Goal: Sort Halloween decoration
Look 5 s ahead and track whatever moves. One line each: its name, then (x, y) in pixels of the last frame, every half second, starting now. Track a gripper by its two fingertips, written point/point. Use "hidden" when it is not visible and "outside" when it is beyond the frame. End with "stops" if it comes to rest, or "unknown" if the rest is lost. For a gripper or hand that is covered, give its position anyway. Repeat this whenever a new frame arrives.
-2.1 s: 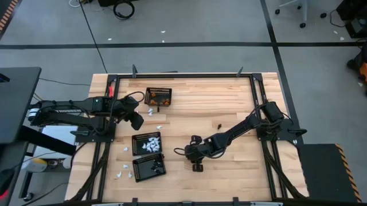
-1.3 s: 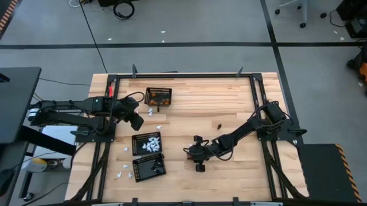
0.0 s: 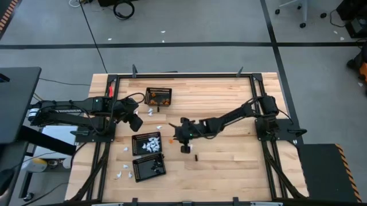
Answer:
small orange pumpkin: (171, 141) (170, 140) (170, 138) (170, 137) (170, 136) (170, 133) (170, 129) (167, 118) (163, 101) stops
robot's right gripper: (174, 140)/(174, 137) (167, 142)/(166, 138) (165, 140)/(165, 132) (166, 142)/(165, 135) (166, 139)/(166, 136) (167, 135)/(166, 132) (166, 133)/(165, 129) (159, 122)/(159, 119) (162, 99)/(163, 96) (162, 99)/(163, 95) (165, 98)/(166, 93)

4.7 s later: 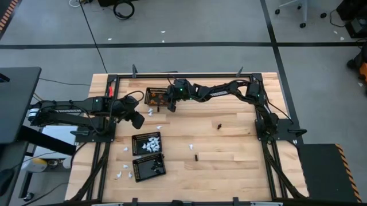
small white ghost: (191, 146) (191, 146) (191, 146) (191, 146) (191, 146) (191, 146) (191, 146) (190, 145) (186, 145) (174, 143) (160, 143)
robot's right gripper: (162, 99)/(163, 94) (169, 101)/(171, 97) (187, 131)/(188, 127) (188, 147)/(188, 139) (191, 144)/(191, 137) (186, 149)/(186, 142) (187, 148)/(187, 145) (186, 147)/(186, 143) (180, 148)/(180, 144) (169, 148)/(169, 145) (155, 144)/(155, 140)

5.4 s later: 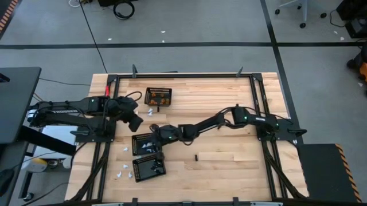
robot's left gripper: (142, 120)/(143, 121) (135, 123)/(136, 123) (140, 116)/(143, 118) (136, 113)/(140, 115) (134, 112)/(139, 115) (136, 115)/(139, 117) (137, 117)/(138, 118) (137, 120)/(137, 120) (151, 120)/(151, 120) (155, 120)/(156, 120) (142, 117)/(142, 118)
robot's right gripper: (143, 147)/(143, 144) (143, 141)/(143, 136) (167, 125)/(167, 121) (184, 118)/(184, 114) (182, 115)/(183, 111) (182, 114)/(182, 110) (181, 113)/(182, 109) (181, 113)/(181, 109) (181, 113)/(182, 110) (186, 118)/(186, 114) (183, 116)/(184, 112)

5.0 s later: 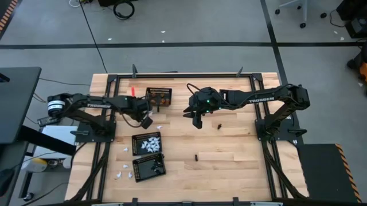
small white ghost: hidden hidden hidden (161, 121) (161, 122) (161, 122) (162, 121) (163, 123) (160, 133) (156, 139) (154, 138)
robot's left gripper: (142, 117)/(142, 118) (158, 121)/(158, 121) (159, 119)/(159, 119) (152, 121)/(153, 121) (145, 120)/(145, 120) (143, 118)/(143, 118) (141, 119)/(142, 119) (141, 120)/(141, 120) (140, 116)/(140, 116) stops
robot's right gripper: (183, 116)/(184, 112) (183, 116)/(184, 113) (179, 122)/(179, 117) (166, 127)/(166, 119) (159, 125)/(160, 118) (160, 125)/(161, 120) (161, 123)/(161, 119) (160, 124)/(160, 120) (158, 144)/(156, 140) (156, 141)/(155, 136) (152, 141)/(151, 136)

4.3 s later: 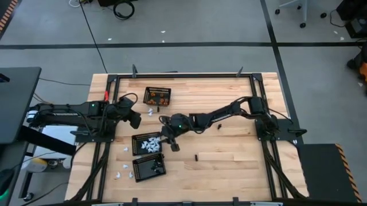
robot's right gripper: (157, 143)/(156, 138) (151, 142)/(150, 137) (152, 139)/(151, 133) (160, 125)/(158, 119) (164, 131)/(162, 125) (163, 136)/(160, 128) (162, 136)/(160, 130) (162, 134)/(161, 132) (163, 132)/(162, 129) (160, 128)/(160, 125) (155, 134)/(154, 131)

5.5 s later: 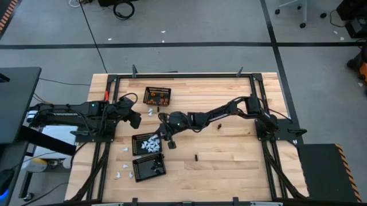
small black spider: (163, 156) (163, 156) (163, 156) (163, 156) (163, 156) (163, 156) (163, 156) (163, 157) (168, 154) (165, 152) (150, 163)
robot's left gripper: (140, 115)/(141, 115) (140, 115)/(141, 115) (140, 115)/(141, 115) (140, 115)/(141, 115) (139, 120)/(139, 120) (139, 120)/(139, 120) (139, 120)/(139, 120) (139, 120)/(139, 120) (139, 120)/(139, 120) (139, 120)/(139, 120) (139, 123)/(139, 123)
robot's right gripper: (154, 138)/(153, 135) (154, 140)/(153, 134) (176, 143)/(174, 139) (172, 157)/(170, 152) (164, 159)/(163, 150) (164, 162)/(162, 153) (163, 161)/(161, 154) (163, 159)/(163, 156) (168, 157)/(167, 154) (165, 155)/(164, 152) (149, 166)/(148, 162)

